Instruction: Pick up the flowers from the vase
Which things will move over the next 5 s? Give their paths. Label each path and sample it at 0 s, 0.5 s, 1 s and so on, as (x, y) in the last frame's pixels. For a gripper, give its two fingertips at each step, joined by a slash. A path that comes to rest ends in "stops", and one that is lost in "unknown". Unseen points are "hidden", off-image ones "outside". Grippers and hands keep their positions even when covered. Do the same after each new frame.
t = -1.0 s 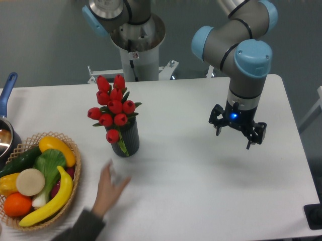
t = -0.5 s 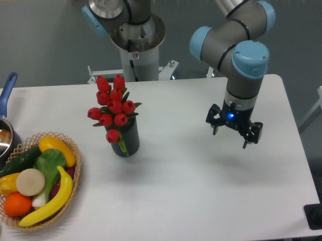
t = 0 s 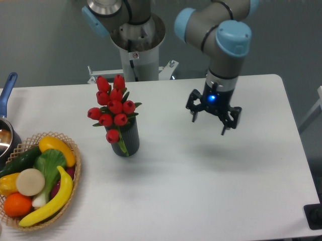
red tulip bouquet: (114, 111) (114, 111) (114, 111) (114, 111) (113, 111) (114, 110) (115, 104) (116, 92) (121, 71) (144, 68) (176, 75)
gripper: (220, 131)/(194, 120) (184, 119)/(159, 106) (147, 118)/(125, 102) (129, 119)/(109, 100) (125, 120)/(106, 102) (119, 114)/(119, 114) (116, 107)/(116, 107) (114, 96)/(114, 96) (116, 82)/(116, 82) (126, 60)/(126, 60) (165, 64)/(165, 64)

